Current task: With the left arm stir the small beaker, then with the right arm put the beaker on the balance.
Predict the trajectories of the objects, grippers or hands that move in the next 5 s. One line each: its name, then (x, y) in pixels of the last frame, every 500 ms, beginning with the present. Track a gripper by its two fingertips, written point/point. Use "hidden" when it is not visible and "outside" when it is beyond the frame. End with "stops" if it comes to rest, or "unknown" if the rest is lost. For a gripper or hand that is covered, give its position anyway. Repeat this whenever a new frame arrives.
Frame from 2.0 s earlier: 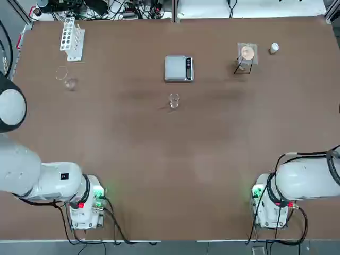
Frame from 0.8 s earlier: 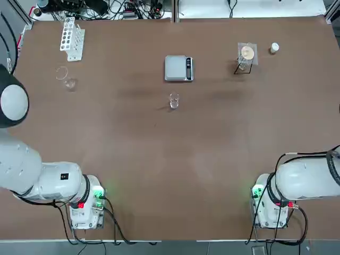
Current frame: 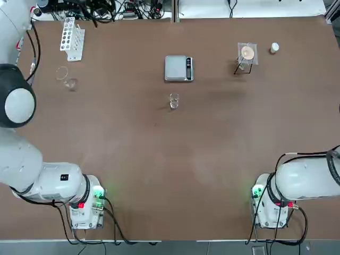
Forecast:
left gripper: (97, 27)/(113, 19) (121, 42)/(134, 32) (130, 56)/(143, 46) (136, 69)/(148, 61) (144, 78)/(156, 70) (152, 84)/(163, 77) (161, 96)/(169, 88) (162, 97)/(170, 91) (163, 97)/(170, 92) stops

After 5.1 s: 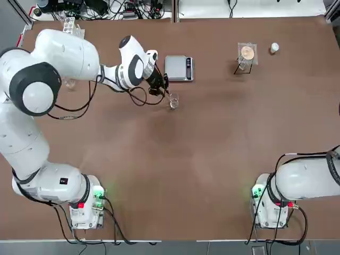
left gripper: (165, 96)/(168, 94) (166, 96)/(168, 95) (167, 95)/(168, 94) (167, 94)/(168, 93) (168, 93)/(169, 92) (169, 91)/(171, 90) (167, 91)/(169, 90) (167, 88)/(169, 87) (170, 89)/(172, 88) (172, 91)/(174, 91) (173, 93)/(175, 92)

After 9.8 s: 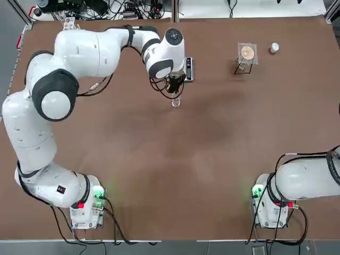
glass stirring rod: (177, 97) (177, 96) (177, 95) (176, 95) (176, 93) (176, 90) (176, 88) (155, 65) (128, 46) (92, 39) (66, 44)
left gripper: (176, 93)/(178, 92) (176, 92)/(178, 92) (176, 92)/(178, 91) (175, 91)/(177, 91) (175, 89)/(177, 89) (175, 86)/(177, 85) (175, 82)/(177, 82) (153, 60)/(155, 59) (125, 40)/(127, 39) (88, 33)/(90, 32) (60, 37)/(62, 35)
right gripper: (279, 3)/(300, 3) (279, 3)/(300, 3) (279, 3)/(300, 3) (279, 3)/(300, 3) (279, 3)/(300, 3) (279, 3)/(300, 3) (279, 3)/(300, 3) (279, 3)/(300, 3) (279, 3)/(300, 3) (279, 3)/(299, 2) (275, 3)/(291, 1)

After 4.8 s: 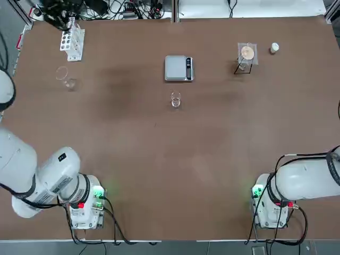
glass stirring rod: (71, 38) (58, 52) (52, 62) (55, 66) (58, 71) (60, 74) (61, 75) (61, 75) stops
left gripper: (66, 31)/(69, 30) (50, 45)/(52, 43) (43, 55)/(44, 53) (47, 61)/(49, 59) (50, 66)/(52, 64) (52, 69)/(53, 68) (53, 71)/(55, 69) (54, 71)/(55, 69) (53, 72)/(55, 69) (51, 71)/(54, 67) (48, 65)/(53, 61)
right gripper: (278, 3)/(299, 2) (271, 5)/(280, 1) (255, 9)/(256, 5) (228, 18)/(230, 13) (217, 30)/(221, 23) (209, 47)/(215, 34) (207, 54)/(212, 41) (202, 59)/(208, 45) (198, 69)/(203, 54) (195, 78)/(199, 62) (193, 87)/(197, 72)

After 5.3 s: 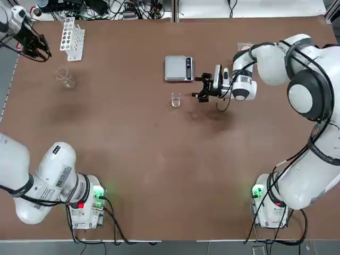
small glass beaker: (176, 100) (176, 100) (176, 100) (176, 100) (176, 100) (176, 100) (176, 100) (175, 100) (175, 101) (175, 98) (175, 88)
left gripper: (45, 59)/(51, 56) (41, 31)/(52, 25) (39, 15)/(54, 12) (44, 15)/(59, 12) (51, 17)/(65, 13) (54, 18)/(68, 14) (56, 19)/(70, 14) (58, 19)/(72, 15) (59, 20)/(74, 15) stops
right gripper: (192, 95)/(195, 79) (191, 101)/(194, 87) (184, 106)/(187, 91) (181, 109)/(184, 94) (178, 107)/(181, 92) (177, 110)/(180, 95) (175, 109)/(179, 93) (174, 108)/(177, 94) (173, 106)/(175, 96) (173, 103)/(175, 93) (172, 92)/(174, 82)

